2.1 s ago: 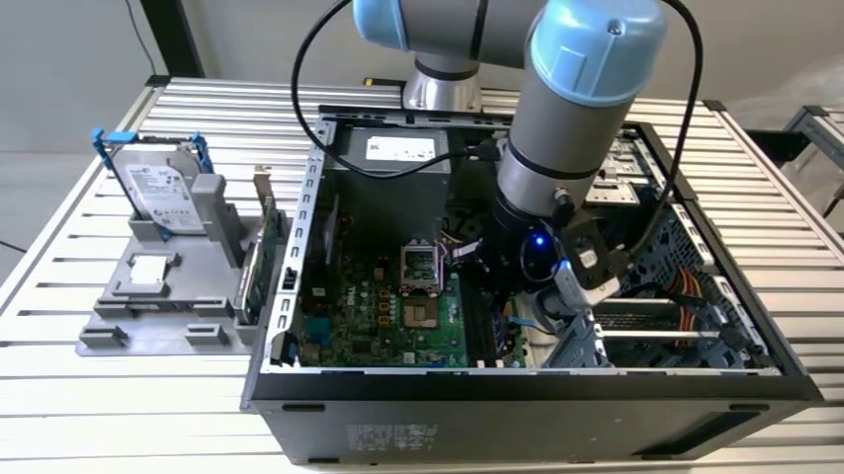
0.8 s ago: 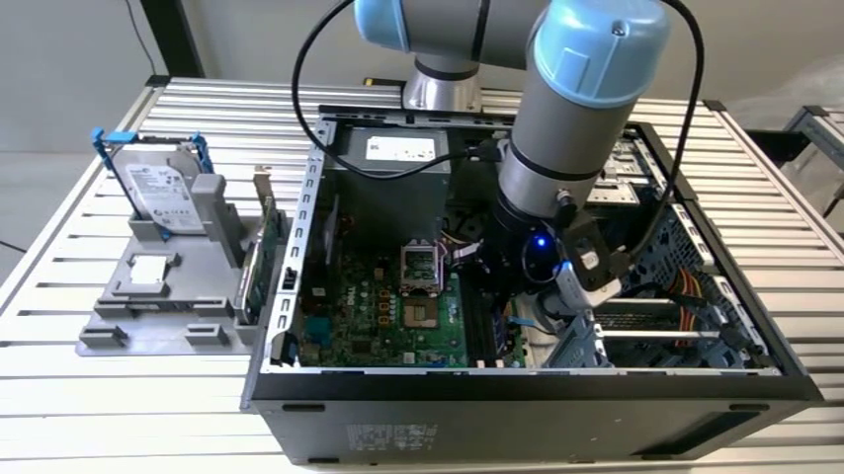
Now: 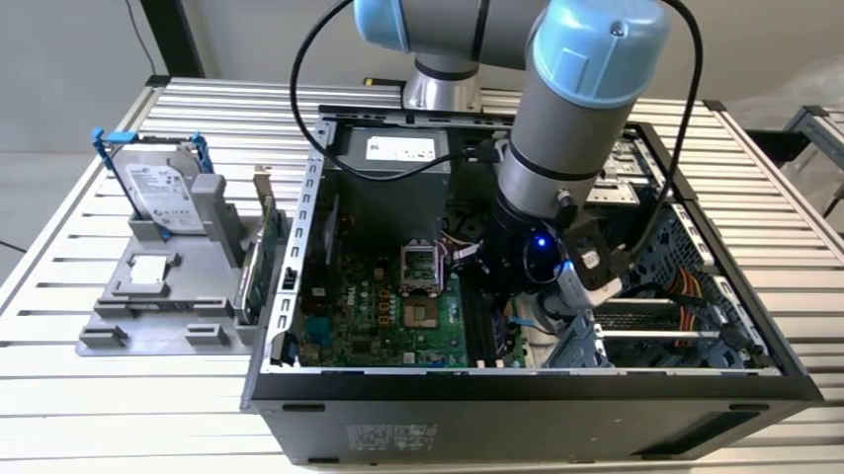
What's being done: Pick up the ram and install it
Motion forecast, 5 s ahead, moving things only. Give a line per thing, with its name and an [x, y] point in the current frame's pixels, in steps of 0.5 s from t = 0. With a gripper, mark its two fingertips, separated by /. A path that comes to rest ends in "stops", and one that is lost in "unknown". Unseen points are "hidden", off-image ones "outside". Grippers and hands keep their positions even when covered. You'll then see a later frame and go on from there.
gripper: [496, 306]/[496, 306] [495, 308]/[495, 308] [495, 308]/[495, 308] [495, 308]/[495, 308] [495, 308]/[495, 308] [506, 306]/[485, 306] [533, 302]/[461, 302] [534, 299]/[461, 299] [539, 288]/[464, 288] [500, 293]/[500, 293] [501, 294]/[501, 294]

